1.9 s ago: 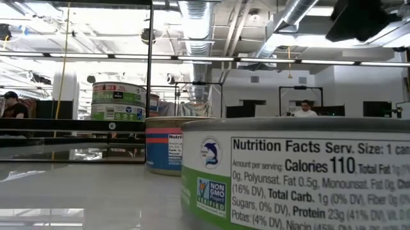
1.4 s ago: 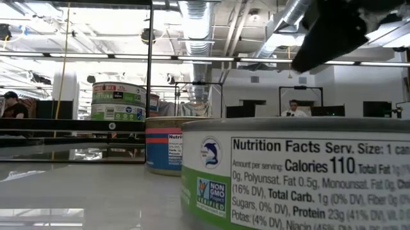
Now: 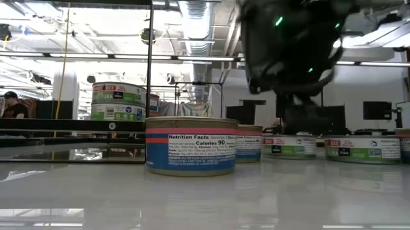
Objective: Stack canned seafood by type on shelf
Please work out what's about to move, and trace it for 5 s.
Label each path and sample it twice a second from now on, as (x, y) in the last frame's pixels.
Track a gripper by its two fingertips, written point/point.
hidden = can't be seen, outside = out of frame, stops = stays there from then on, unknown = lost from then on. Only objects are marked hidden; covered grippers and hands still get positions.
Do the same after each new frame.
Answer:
green tuna can: (290, 146) (288, 146) (287, 146) (286, 146) (288, 146) (296, 147) (299, 148) stops
robot's right gripper: (285, 142)/(279, 120) (276, 112)/(273, 97) (282, 142)/(274, 120) (287, 146)/(286, 140) (302, 146)/(301, 142) (316, 146)/(315, 142) (313, 103)/(311, 100) (302, 123)/(300, 118) (309, 136)/(308, 135) (306, 130)/(306, 129) (311, 138)/(311, 136)

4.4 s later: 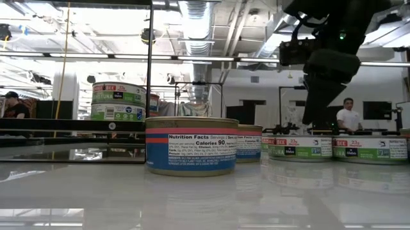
green tuna can: (300, 148) (299, 148) (300, 147) (303, 147) (307, 146) (307, 146) (306, 146) (304, 149) (301, 152) (296, 149) (288, 137)
blue and pink salmon can: (233, 144) (233, 144) (233, 144) (233, 144) (233, 144) (233, 144) (233, 144) (229, 144) (226, 144) (222, 144) (220, 143)
robot's right gripper: (305, 124)/(305, 123) (311, 142)/(311, 141) (312, 136)/(311, 135) (325, 157)/(325, 156) (332, 122)/(332, 121) (315, 126)/(307, 121) (306, 148)/(304, 144) (302, 144)/(301, 141) (313, 52)/(299, 62) (296, 117)/(289, 121) (287, 150)/(285, 150)

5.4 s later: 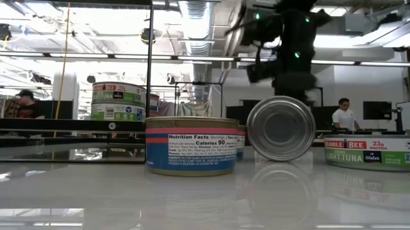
green tuna can: (281, 128) (281, 128) (281, 128) (274, 118) (238, 64) (210, 21) hidden hidden hidden (122, 46) (122, 59)
robot's left gripper: outside outside outside outside outside outside outside outside outside (121, 40)/(114, 47) (117, 57)/(109, 66)
robot's right gripper: (284, 130)/(284, 130) (307, 48)/(300, 56) (294, 93)/(285, 95) (289, 124)/(282, 117) (268, 89)/(266, 83) outside outside outside outside outside outside

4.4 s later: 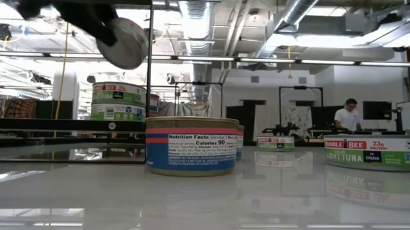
green tuna can: (122, 43) (122, 56) (121, 67) (120, 70) (118, 71) (117, 72) stops
robot's left gripper: (122, 35)/(115, 42) (118, 55)/(110, 63) (119, 60)/(111, 68) (117, 63)/(102, 76) (110, 67)/(92, 78) (107, 69)/(89, 79) (105, 50)/(91, 59) outside outside outside outside
robot's right gripper: outside outside outside outside outside outside outside outside (224, 4)/(239, 5) outside/(256, 2) (243, 56)/(255, 54)

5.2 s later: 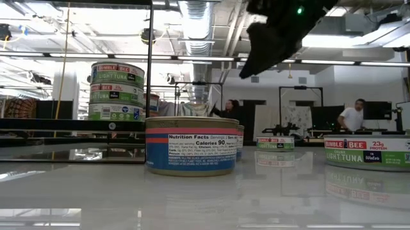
green tuna can: (275, 143) (275, 143) (275, 143) (267, 137) (251, 131) (248, 131) (246, 131) (242, 131) (243, 130) (219, 63) (156, 23)
robot's right gripper: (242, 76)/(253, 72) (269, 126)/(275, 116) (272, 143)/(275, 134) (271, 142)/(271, 142) (265, 141)/(265, 140) (259, 93)/(264, 90) (231, 94)/(248, 95) (234, 121)/(250, 118) (239, 130)/(245, 126) (226, 62)/(227, 54) (164, 25)/(165, 9)

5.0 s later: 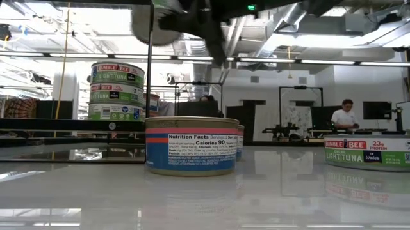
green tuna can: (156, 23) (126, 29) (124, 34) (124, 35) (125, 37) (128, 42) (129, 44) (106, 43) (111, 48) (118, 55) (119, 56)
robot's right gripper: (164, 25)/(165, 9) (134, 30)/(135, 17) (133, 37)/(134, 26) (131, 34)/(132, 24) (132, 39)/(134, 29) (134, 40)/(136, 31) (130, 32)/(131, 22) (107, 31)/(108, 20) (117, 46)/(117, 35) (126, 53)/(127, 43) (192, 14)/(190, 18)

